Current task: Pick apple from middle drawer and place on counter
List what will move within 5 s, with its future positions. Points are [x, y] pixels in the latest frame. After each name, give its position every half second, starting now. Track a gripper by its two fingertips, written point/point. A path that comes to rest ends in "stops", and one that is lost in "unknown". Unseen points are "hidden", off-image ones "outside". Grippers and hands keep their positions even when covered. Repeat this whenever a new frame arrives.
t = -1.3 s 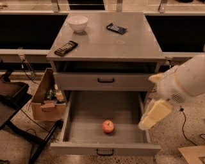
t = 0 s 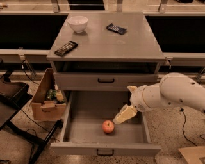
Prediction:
red apple: [108, 127] [108, 127] [108, 127] [108, 127] [108, 127] [108, 127] [108, 127] [108, 127] [108, 127] [107, 125] [107, 122]
robot gripper: [115, 122]/[128, 87] [116, 121]/[126, 89] [117, 122]/[125, 92] [118, 123]/[124, 95] [117, 126]/[122, 98] [115, 128]/[120, 101] [112, 132]/[115, 105] [108, 136]/[111, 110] [104, 138]/[106, 116] [103, 135]/[105, 118] [104, 131]/[105, 116]

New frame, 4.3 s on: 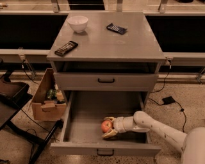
red apple: [107, 127] [107, 123] [112, 112] [119, 97] [127, 82] [133, 55] [139, 37] [139, 37] [136, 41] [134, 44] [134, 44]
robot gripper: [103, 137]/[104, 119] [104, 132]/[105, 116] [108, 121]/[109, 105] [115, 106]/[117, 90] [122, 92]/[124, 75] [127, 64]/[131, 49] [131, 45]/[137, 31] [131, 43]/[137, 32] [128, 48]/[134, 37] [126, 51]/[132, 40] [126, 52]/[133, 40]

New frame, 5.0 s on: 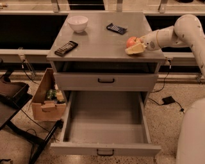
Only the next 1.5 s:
robot gripper: [126, 52]/[133, 40] [126, 54]/[139, 36] [127, 52]/[141, 30] [145, 45]/[166, 17]

